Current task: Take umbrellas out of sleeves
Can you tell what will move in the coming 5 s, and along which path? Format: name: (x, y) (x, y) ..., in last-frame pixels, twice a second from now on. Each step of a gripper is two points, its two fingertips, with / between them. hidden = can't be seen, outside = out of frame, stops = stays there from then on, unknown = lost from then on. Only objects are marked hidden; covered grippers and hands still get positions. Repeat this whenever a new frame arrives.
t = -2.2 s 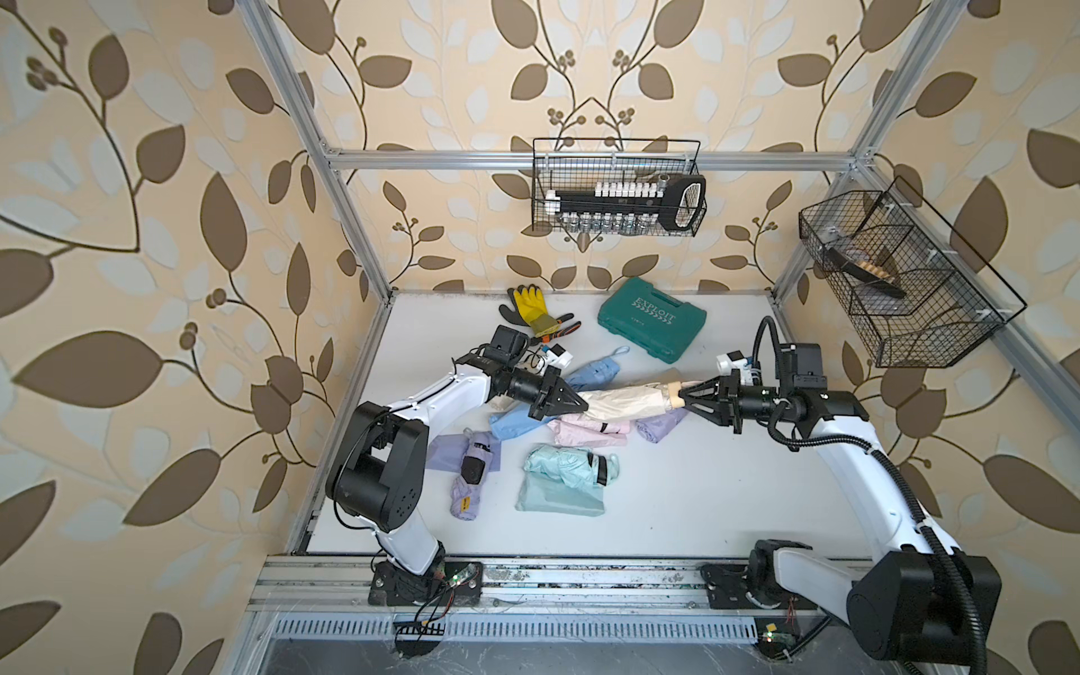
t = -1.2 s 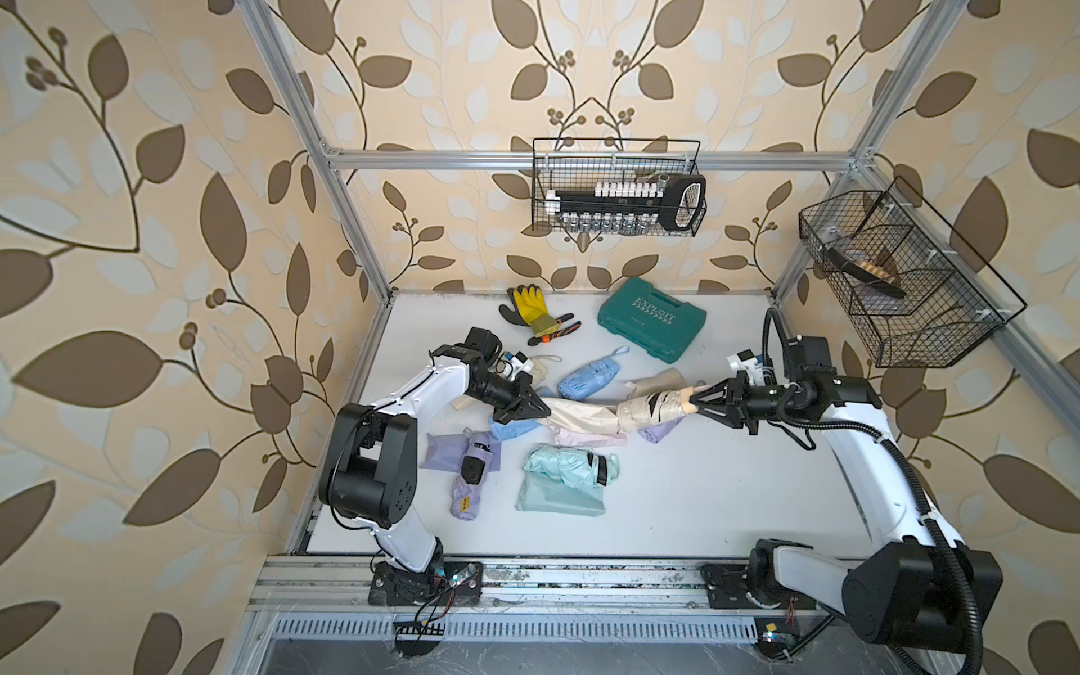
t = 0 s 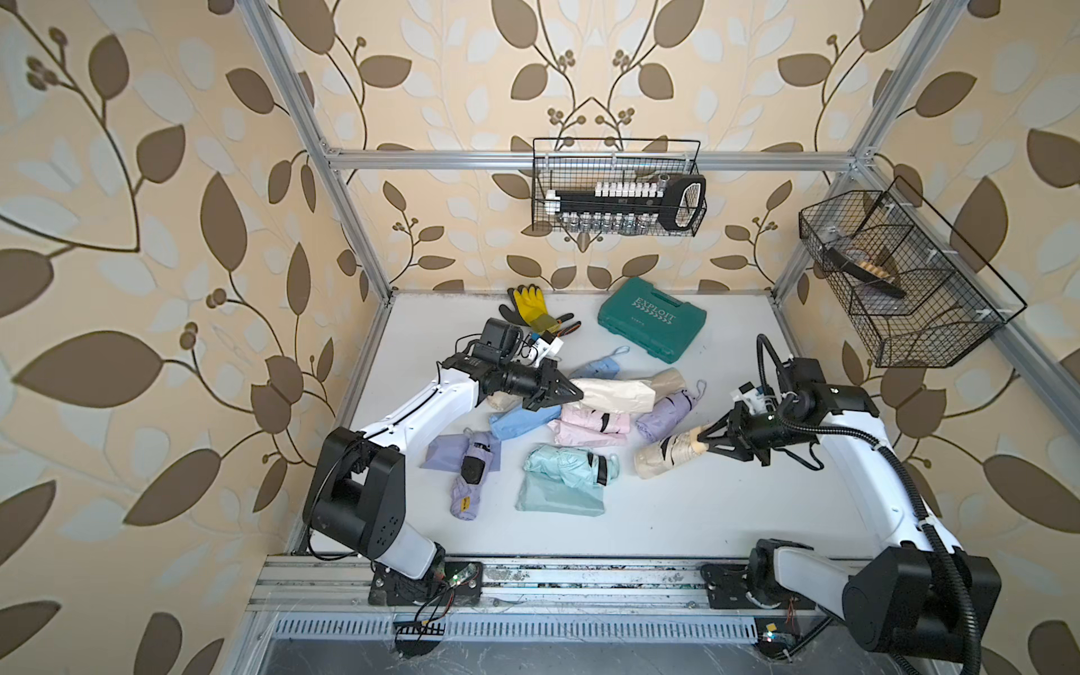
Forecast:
beige folded umbrella with black strap: (670, 452) (672, 466) (675, 476) (675, 483) (677, 484) (677, 484) (678, 479) (681, 472) (680, 477) (691, 499) (697, 499)
beige umbrella sleeve: (613, 395) (650, 403) (670, 424) (697, 451) (712, 474) (710, 472) (710, 468) (710, 465) stops
robot's left gripper: (581, 395)/(582, 395) (616, 401)/(617, 401) (644, 417)/(645, 416) (675, 441)/(677, 440) (684, 465)/(693, 462) (675, 456)/(696, 451) (653, 438)/(678, 431) (604, 429)/(628, 417) (563, 408)/(583, 390) (543, 414)/(562, 393) (540, 412)/(558, 390)
robot's right gripper: (700, 439)/(704, 445) (702, 453)/(707, 459) (705, 462)/(710, 469) (704, 470)/(710, 477) (705, 473)/(711, 480) (706, 473)/(711, 480) (707, 466)/(712, 472) (710, 460)/(715, 467) (714, 462)/(719, 469) (722, 476)/(727, 483) (727, 476)/(732, 483)

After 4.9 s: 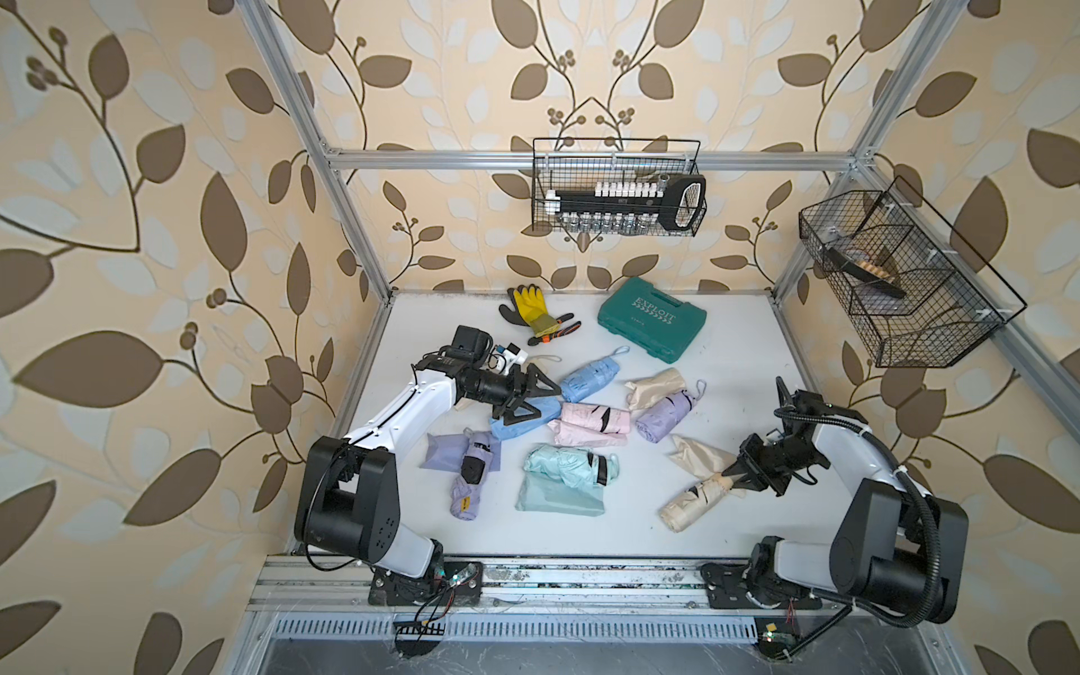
beige folded umbrella with black strap: (695, 499) (704, 498) (710, 505) stops
robot's left gripper: (540, 412)/(559, 391) (539, 413)/(557, 391) (539, 413)/(557, 391) (538, 415)/(557, 393) (534, 417)/(557, 392) (521, 412)/(549, 392) (508, 411)/(540, 394) (489, 405)/(526, 391) (471, 406)/(512, 395) (461, 397)/(501, 389) (448, 391)/(490, 392)
robot's right gripper: (725, 476)/(730, 483) (731, 471)/(737, 478) (725, 458)/(746, 485) (726, 439)/(756, 477) (733, 418)/(763, 455) (711, 374)/(733, 406) (699, 359)/(729, 369) (706, 367)/(742, 366) (698, 382)/(735, 380) (683, 387)/(720, 378) (679, 395)/(714, 384)

